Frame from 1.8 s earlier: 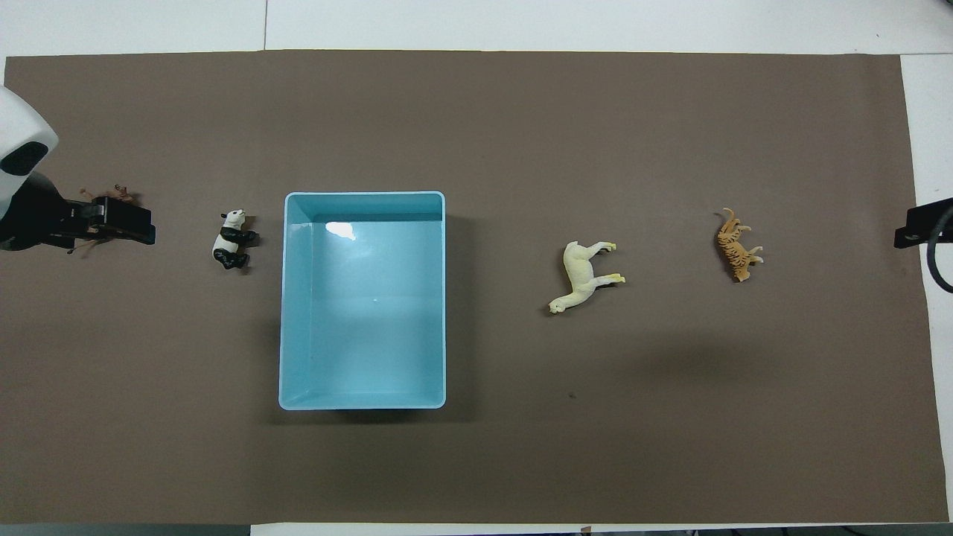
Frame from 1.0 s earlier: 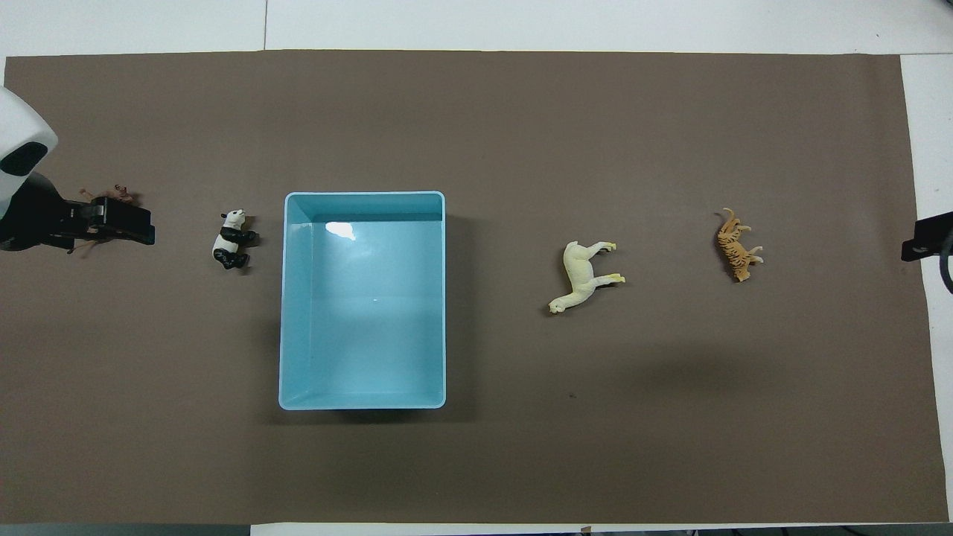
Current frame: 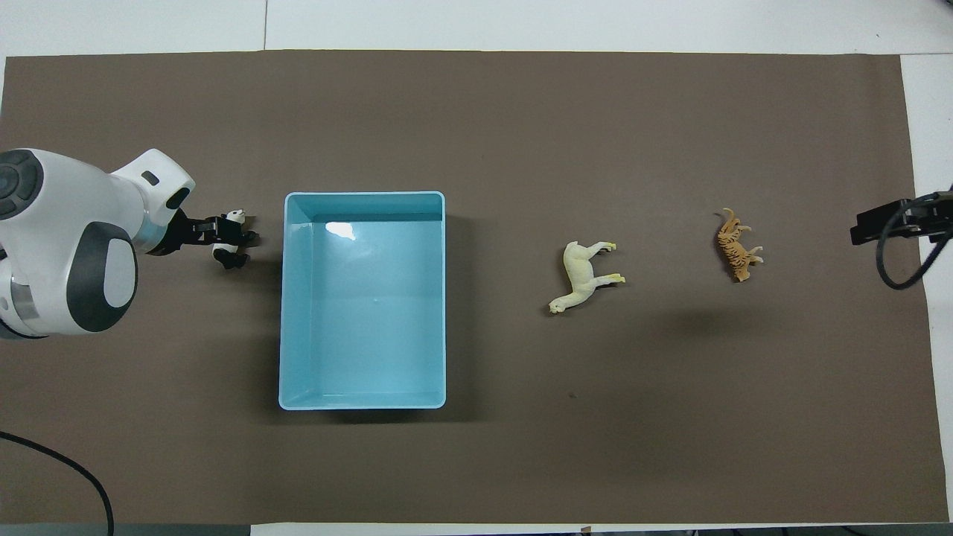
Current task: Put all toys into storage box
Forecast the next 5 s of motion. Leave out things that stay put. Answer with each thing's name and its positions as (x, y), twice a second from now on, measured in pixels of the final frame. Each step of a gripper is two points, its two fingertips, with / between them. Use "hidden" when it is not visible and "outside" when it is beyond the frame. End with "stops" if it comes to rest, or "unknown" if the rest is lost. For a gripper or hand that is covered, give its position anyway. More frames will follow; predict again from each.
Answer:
black and white toy panda: (231, 240) (231, 240) (231, 240) (220, 222) (229, 207) (333, 271) (400, 320) (409, 335) hidden hidden hidden
orange toy tiger: (737, 249) (737, 249) (737, 249) (737, 249) (737, 249) (736, 247) (734, 242) (654, 207) hidden hidden hidden
robot's left gripper: (233, 236)/(179, 241) (248, 247)/(196, 250) (259, 244)/(210, 246) (238, 235)/(211, 237) (269, 220)/(244, 226) (363, 265)/(320, 276) (231, 219)/(167, 229) (95, 217)/(34, 207) (116, 236)/(60, 220) (126, 225)/(71, 210) (128, 224)/(75, 209)
robot's right gripper: (929, 233)/(856, 235) (818, 210)/(761, 226) (780, 218)/(730, 238) (762, 227)/(714, 245) (757, 234)/(711, 252) (741, 242)/(721, 249) (734, 235)/(717, 241) (677, 171)/(656, 174) (444, 227)/(419, 225) (346, 303)/(324, 302) (386, 303)/(332, 294)

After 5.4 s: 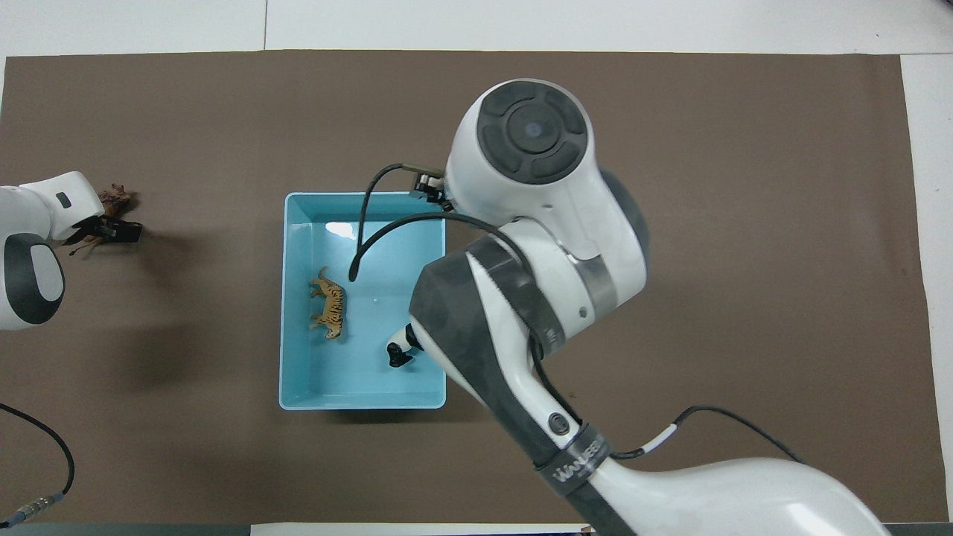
brown toy lion: (106, 217) (110, 216) (133, 206) (252, 252) (383, 309) (384, 311) (384, 311) hidden hidden hidden (386, 313)
cream toy llama: hidden hidden (584, 275) (584, 275) (584, 275) (586, 266) (539, 231) (408, 264) hidden hidden (369, 313)
robot's left gripper: (131, 225)/(78, 210) (119, 217)/(98, 212) (148, 200)/(125, 199) (312, 250)/(289, 255) (372, 273)/(334, 285) (255, 266)/(183, 279) (174, 271)/(97, 276) (182, 256)/(108, 261) (182, 255)/(108, 260) (173, 249)/(98, 254) (179, 248)/(104, 250)
robot's right gripper: (504, 218)/(440, 199) (593, 204)/(534, 195) (617, 243)/(564, 239) (604, 254)/(553, 252) (597, 253)/(560, 253) (592, 254)/(564, 254) (548, 211)/(513, 205) (418, 248)/(382, 236) (376, 284)/(344, 276) (394, 291)/(337, 267) (500, 198)/(439, 157)

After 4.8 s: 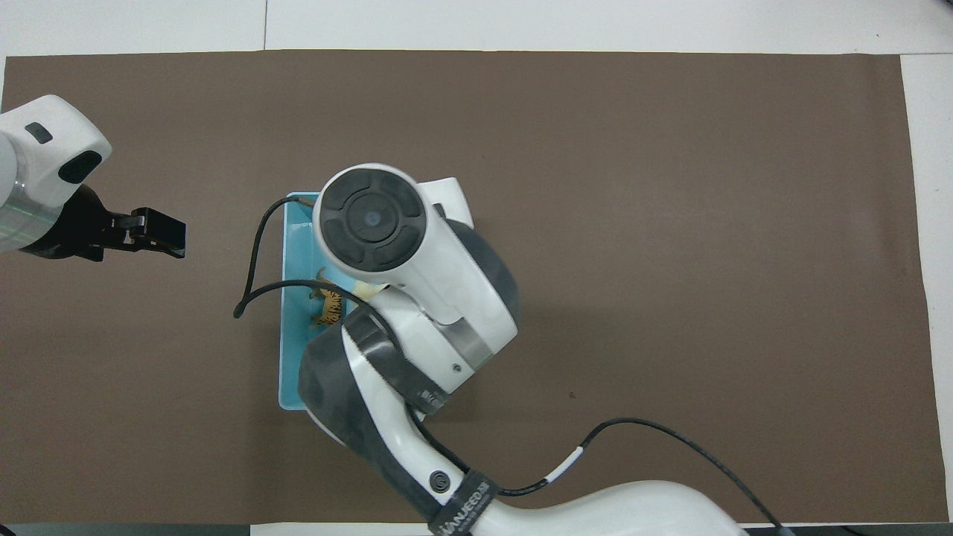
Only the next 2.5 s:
robot's right gripper: (413, 258)/(354, 228) (610, 145)/(546, 112) (783, 142)/(716, 142) (913, 216)/(838, 215) (952, 228)/(871, 230) outside/(876, 245)

